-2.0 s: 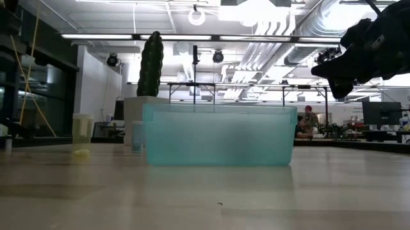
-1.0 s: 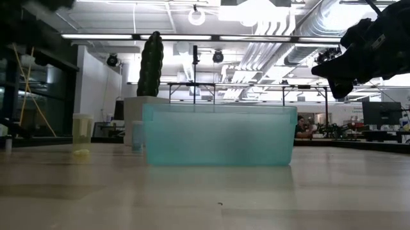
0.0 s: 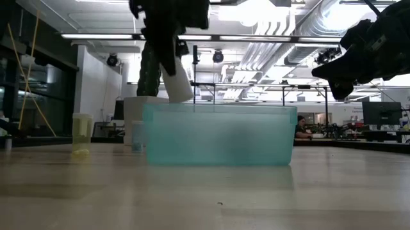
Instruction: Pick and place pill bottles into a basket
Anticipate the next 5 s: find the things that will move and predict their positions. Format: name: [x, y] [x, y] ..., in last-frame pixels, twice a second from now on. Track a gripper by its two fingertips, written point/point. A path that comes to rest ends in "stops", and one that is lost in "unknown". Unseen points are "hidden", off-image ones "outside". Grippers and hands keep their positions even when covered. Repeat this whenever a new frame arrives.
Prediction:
white pill bottle: [175, 75] [183, 109] [183, 118] hidden hidden hidden hidden hidden hidden hidden hidden
robot's left gripper: [178, 83]/[174, 76] [188, 111]/[184, 108] [190, 116]/[183, 116] [188, 122]/[178, 123] [190, 122]/[178, 123] [190, 113]/[177, 116] [155, 89]/[152, 84] [121, 72]/[115, 64] [90, 98]/[75, 92] [92, 112]/[77, 112] [101, 110]/[86, 112]
robot's right gripper: [313, 73]/[312, 73] [313, 76]/[313, 76] [313, 78]/[313, 78] [314, 79]/[314, 79] [314, 80]/[314, 80] stops

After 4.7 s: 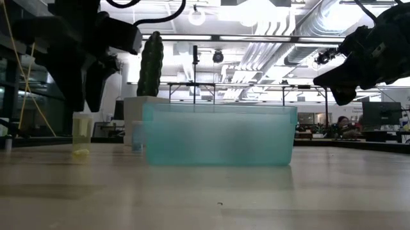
yellow pill bottle: [82, 134] [82, 134] [82, 134] [82, 134] [82, 134] [83, 134] [82, 134] [82, 134] [86, 127] [121, 94] [169, 65]
robot's left gripper: [98, 111]/[83, 111] [102, 110]/[86, 112] [99, 113]/[80, 114] [103, 121]/[82, 126] [88, 130]/[67, 136] [91, 130]/[73, 135] [91, 130]/[77, 135] [91, 131]/[80, 134] [88, 131]/[79, 133] [133, 87]/[127, 85] [179, 59]/[180, 52]

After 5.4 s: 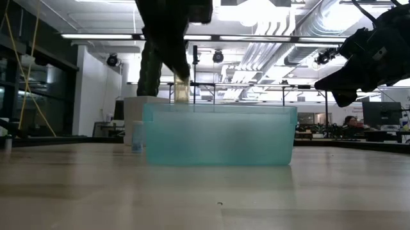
robot's left gripper: [188, 82]/[189, 76] [190, 117]/[191, 114] [190, 110]/[189, 105] [168, 91]/[162, 89] [151, 88]/[148, 84] [143, 111]/[138, 111] [143, 123]/[140, 124] [141, 129]/[138, 130] stops

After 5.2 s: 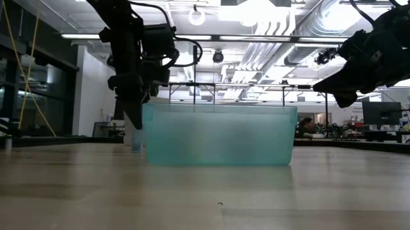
blue pill bottle: [138, 136] [136, 136] [136, 132] [149, 119] [178, 102] [207, 84] [220, 95] hidden hidden hidden hidden
robot's left gripper: [142, 129]/[140, 129] [138, 129]/[136, 130] [137, 130]/[135, 130] [153, 111]/[152, 110] [179, 78]/[178, 75] [203, 69]/[203, 64] [223, 88]/[224, 83] [222, 120]/[222, 117] [221, 124]/[221, 122] [211, 110]/[209, 108] [238, 69]/[242, 65]

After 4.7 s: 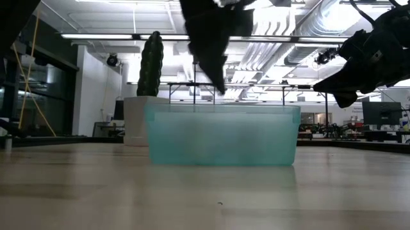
robot's left gripper: [221, 95]/[222, 92] [235, 40]/[237, 38] [198, 31]/[198, 30] [131, 28]/[130, 26] [112, 41]/[111, 40] [109, 51]/[108, 50] [109, 54]/[108, 53] [109, 55]/[108, 53] [108, 55]/[107, 53] [108, 53]/[107, 51] [108, 59]/[105, 54]
robot's right gripper: [315, 90]/[315, 90] [315, 90]/[314, 90] [314, 85]/[314, 85] [311, 72]/[311, 72] [317, 54]/[317, 54] [318, 49]/[318, 49] [310, 52]/[310, 52] [315, 46]/[314, 46] [324, 38]/[324, 38] [324, 40]/[324, 40] [324, 44]/[324, 44]

